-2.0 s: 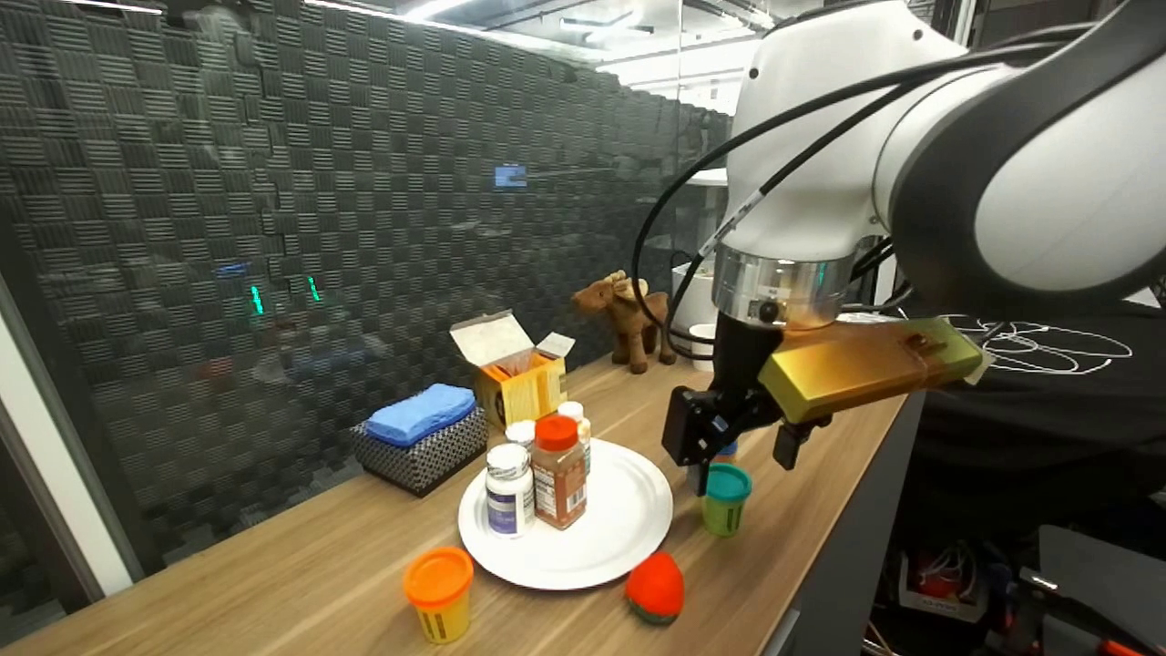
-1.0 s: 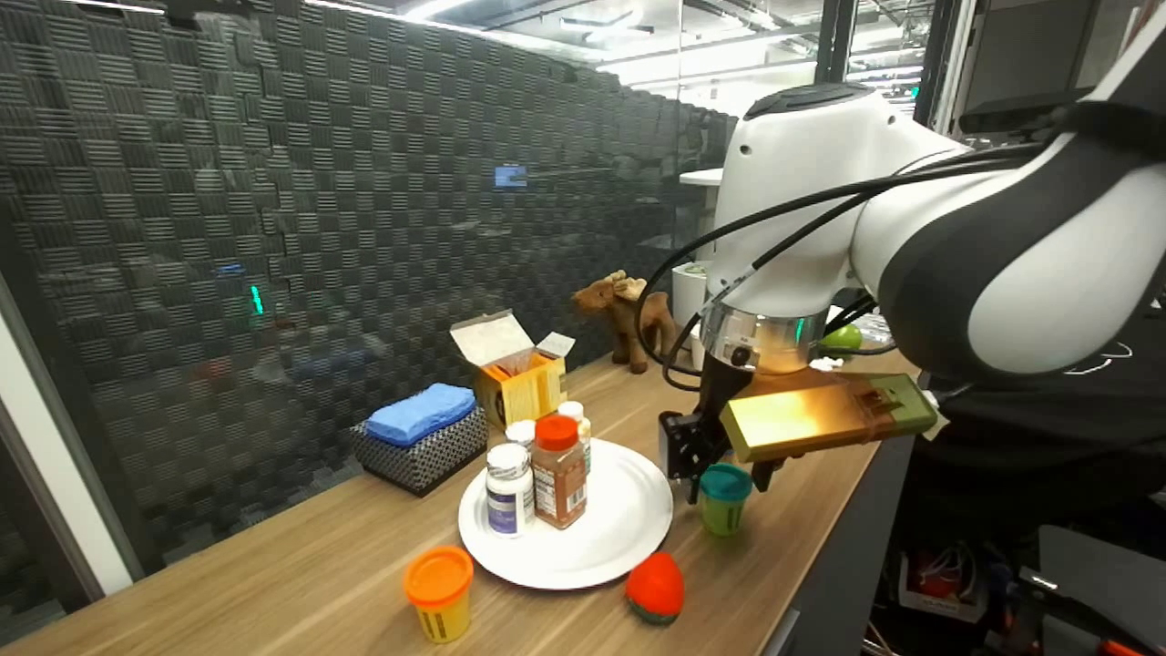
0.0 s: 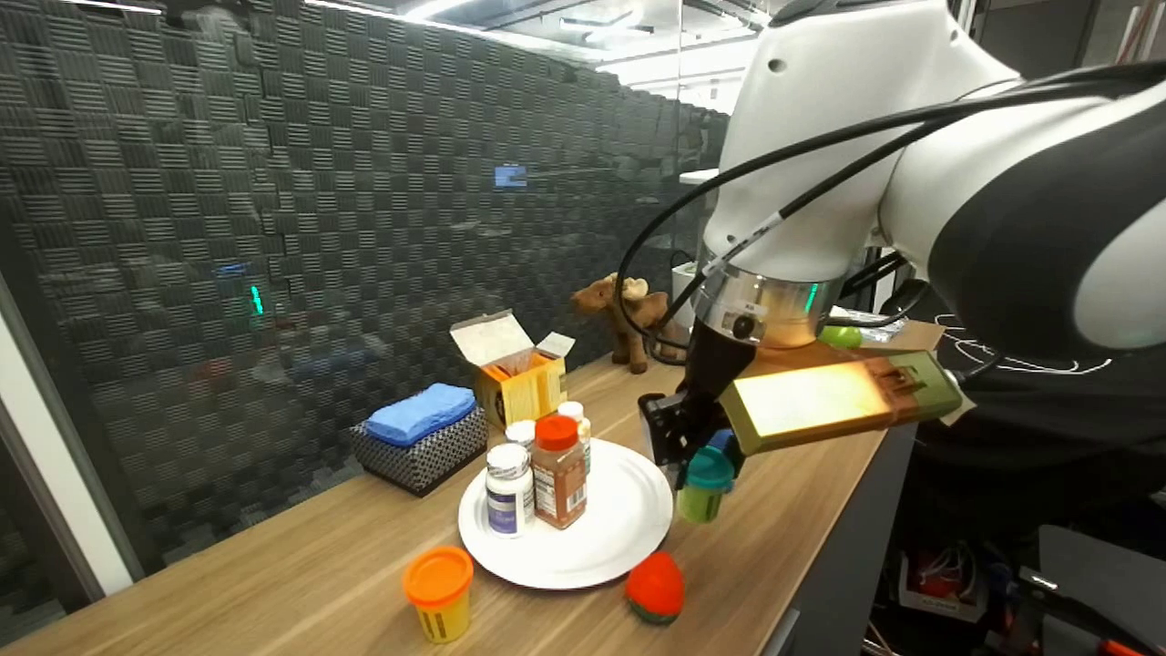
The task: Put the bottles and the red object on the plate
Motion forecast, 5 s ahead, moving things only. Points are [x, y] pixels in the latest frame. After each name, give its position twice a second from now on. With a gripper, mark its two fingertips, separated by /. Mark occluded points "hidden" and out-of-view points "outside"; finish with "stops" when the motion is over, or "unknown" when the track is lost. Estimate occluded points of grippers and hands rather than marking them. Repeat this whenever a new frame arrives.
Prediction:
green tub with teal lid: [703, 487] [683, 509] [619, 519] [557, 528] [547, 527] [549, 527] [550, 527] hidden hidden hidden hidden
gripper: [723, 473]/[675, 483] [702, 491]/[651, 504] [638, 502]/[584, 516] [580, 512]/[525, 528] [563, 508]/[511, 524] [570, 509]/[517, 528] [584, 504]/[491, 539] [551, 511]/[441, 548] [532, 530]/[407, 570] [482, 547]/[354, 584] [515, 551]/[405, 579]

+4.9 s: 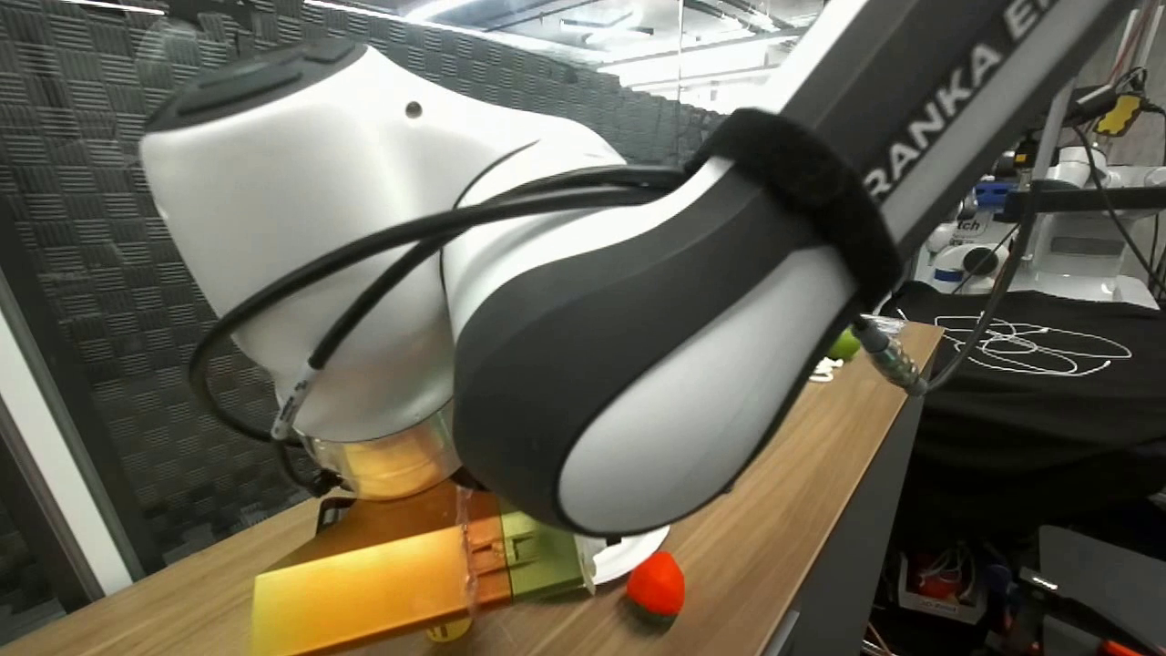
yellow tub with orange lid: [443, 594] [446, 592] hidden hidden hidden [426, 576] stops
gripper: [512, 548]/[401, 577] [515, 575]/[403, 598] [471, 596]/[371, 614] [438, 608]/[407, 614] [421, 585]/[396, 591] [472, 554]/[378, 571] [468, 538]/[358, 553] [466, 532]/[367, 544] [455, 526]/[379, 534] [480, 528]/[381, 542] [490, 546]/[396, 562]

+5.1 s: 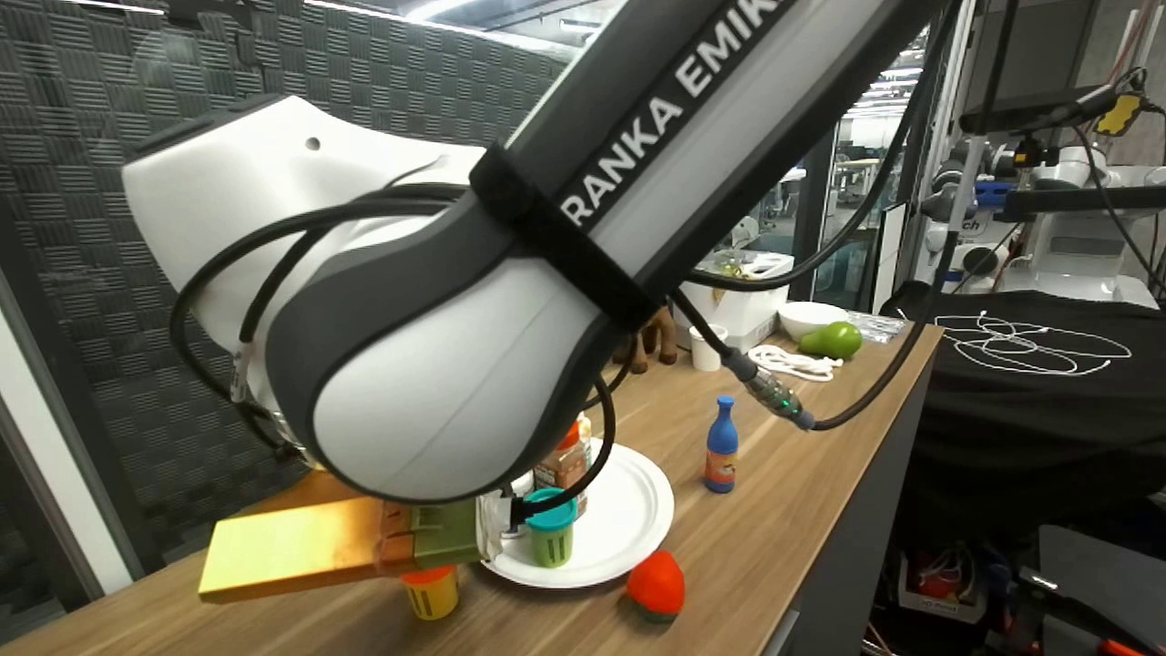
yellow tub with orange lid: [430, 574] [440, 573] [474, 496] [525, 498] [577, 499] [623, 500] [613, 496] [613, 509] [609, 513] stops
gripper: [487, 549]/[400, 564] [470, 560]/[413, 570] [503, 481]/[446, 493] [620, 386]/[564, 410] [663, 453]/[612, 480] [639, 477]/[590, 499] [629, 473]/[584, 492] [629, 489]/[585, 508] [633, 480]/[565, 507] [639, 458]/[558, 484] [692, 403]/[617, 430]

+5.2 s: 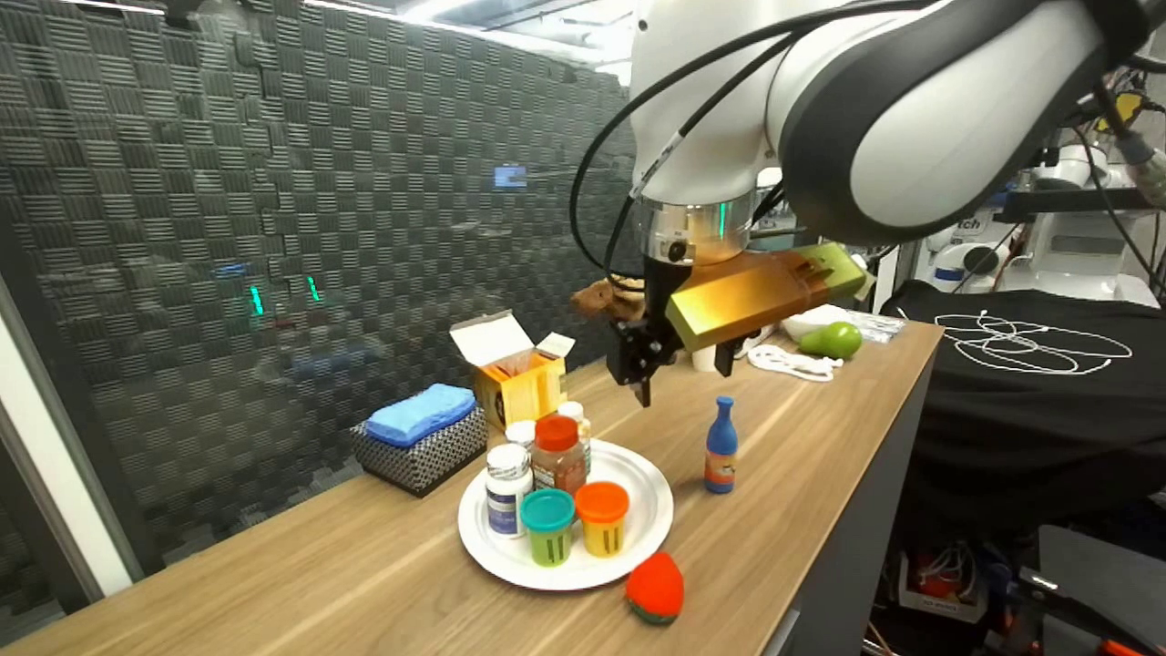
blue toy bottle: [722, 448] [722, 448] [722, 448] [722, 448] [722, 448] [722, 449] [734, 459] [755, 452] stops
gripper: [717, 372]/[644, 401] [748, 348]/[676, 375] [761, 374]/[687, 395] [765, 392]/[689, 411] [753, 401]/[694, 412] [727, 405]/[711, 407] [722, 404]/[715, 405] [739, 394]/[702, 400] [769, 388]/[693, 402] [790, 401]/[712, 417] [791, 416]/[724, 428]

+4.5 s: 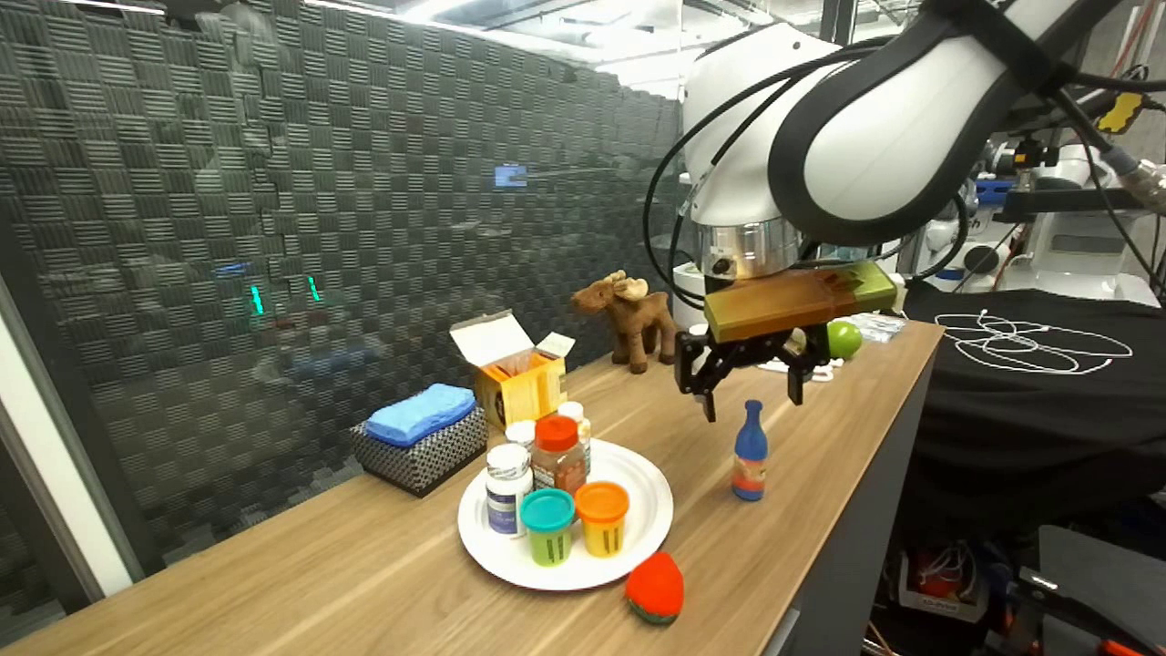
blue toy bottle: [751, 454] [755, 454] [760, 454] [736, 428] [668, 416] [614, 439] [602, 455] stops
gripper: [791, 402]/[713, 418] [790, 418]/[726, 429] [767, 427]/[747, 430] [746, 402]/[727, 405] [673, 384]/[653, 386] [621, 416]/[602, 418] [611, 430]/[593, 433] [616, 434]/[591, 437] [639, 418]/[568, 425] [642, 380]/[558, 384] [700, 407]/[611, 418]

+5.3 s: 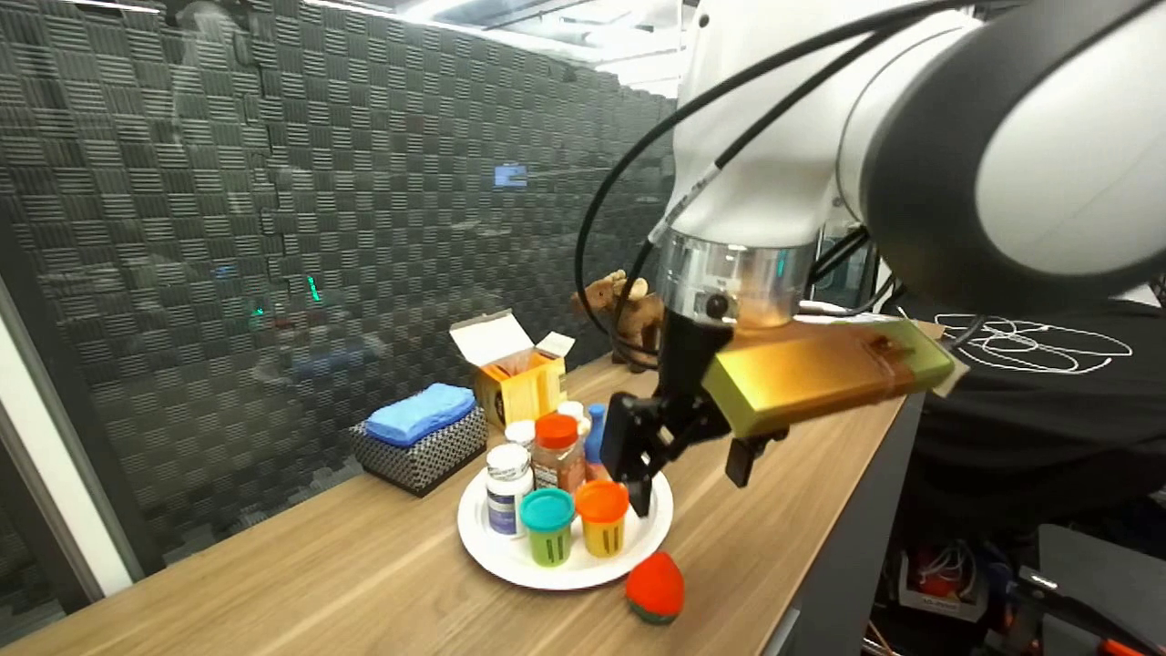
yellow tub with orange lid: [603, 519] [603, 519] [603, 519] [603, 519] [603, 519] [603, 519] [609, 505] [609, 505] [590, 485] [579, 479] [579, 482]
red plush strawberry: [654, 587] [654, 587] [654, 587] [654, 587] [656, 587] [666, 578] [684, 529] [672, 507] [645, 472] [637, 464] [630, 493]
spice jar with red lid: [559, 470] [559, 470] [559, 470] [559, 470] [559, 470] [559, 470] [559, 463] [559, 463] [541, 456] [533, 452] [543, 456]
white pill bottle: [525, 461] [525, 461] [525, 461] [525, 461] [525, 461] [525, 461] [523, 457] [523, 457] [507, 451] [497, 447] [506, 453]
gripper: [730, 484]/[641, 512] [736, 609]/outside [695, 581]/[612, 652] [677, 548]/[597, 605] [686, 568]/[609, 623] [670, 574]/[628, 598] [695, 523]/[655, 544] [694, 501]/[654, 520] [646, 469]/[607, 483] [642, 459]/[606, 471] [631, 504]/[595, 518]

